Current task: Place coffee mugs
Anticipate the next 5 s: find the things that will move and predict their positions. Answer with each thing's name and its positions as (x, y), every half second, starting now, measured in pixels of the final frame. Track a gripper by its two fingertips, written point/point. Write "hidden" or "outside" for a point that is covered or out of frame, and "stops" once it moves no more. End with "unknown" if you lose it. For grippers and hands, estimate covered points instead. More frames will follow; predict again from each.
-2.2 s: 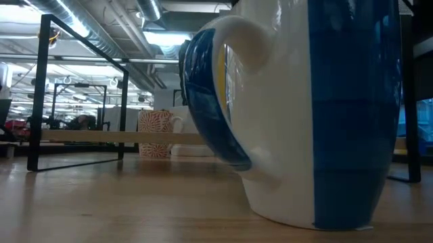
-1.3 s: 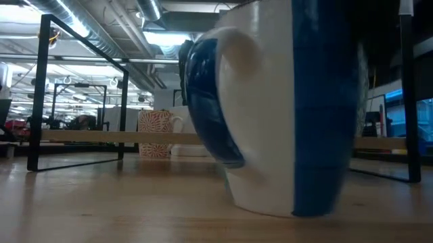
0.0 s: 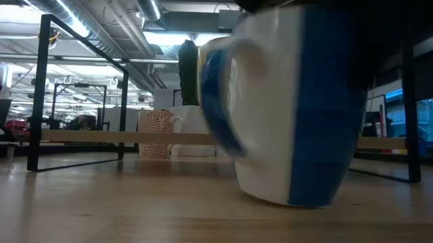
blue and white mug: (291, 105) hidden (134, 28) (137, 43) (142, 66) (141, 76) (141, 78) (139, 79) (132, 77) stops
right gripper: (359, 88)/(338, 76) outside (145, 24)/(141, 15) (150, 37)/(144, 28) (156, 60)/(150, 50) (158, 71)/(152, 60) (158, 70)/(152, 59) (155, 66)/(149, 57) (147, 63)/(143, 54) stops

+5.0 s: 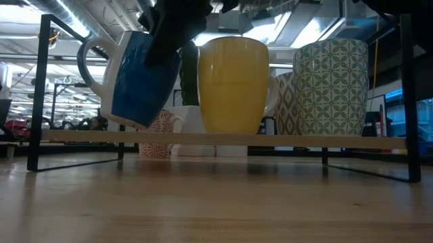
blue and white mug: (133, 79) (136, 81) (132, 84) (133, 88) stops
red patterned mug: (158, 134) (158, 134) (158, 134) (158, 134) (158, 134) (158, 134) (158, 134) (159, 134) (161, 134) (163, 121) (166, 104)
right gripper: (148, 65)/(144, 57) (152, 67)/(147, 58) (155, 70)/(149, 61) (156, 72)/(148, 62) (154, 35)/(145, 28) (162, 36)/(153, 31) (174, 62)/(165, 58) (170, 89)/(164, 86) (167, 116)/(163, 114) (169, 107)/(164, 105) (173, 90)/(167, 87)

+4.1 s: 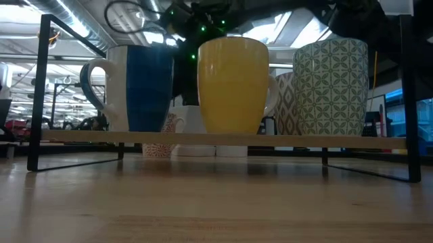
red patterned mug: (161, 134) (164, 117) (166, 101) (169, 84) (167, 94) (166, 102) (165, 103) (164, 104) stops
right gripper: (166, 122)/(162, 119) (170, 104)/(165, 101) (173, 86)/(167, 83) (177, 68)/(170, 65) (177, 79)/(170, 75) (178, 88)/(171, 84) (179, 90)/(170, 85) (178, 85)/(166, 80) (175, 72)/(160, 65) (165, 52)/(152, 46) (157, 36)/(146, 31)

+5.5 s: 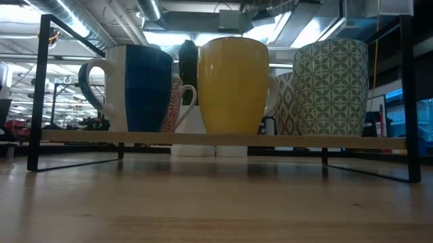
right gripper: outside outside outside (369, 55)/(348, 46) (379, 78)/(363, 68) (378, 88)/(367, 80) stops
left gripper: outside outside outside (56, 50)/(78, 18) (67, 76)/(87, 38) (69, 88)/(88, 48) stops

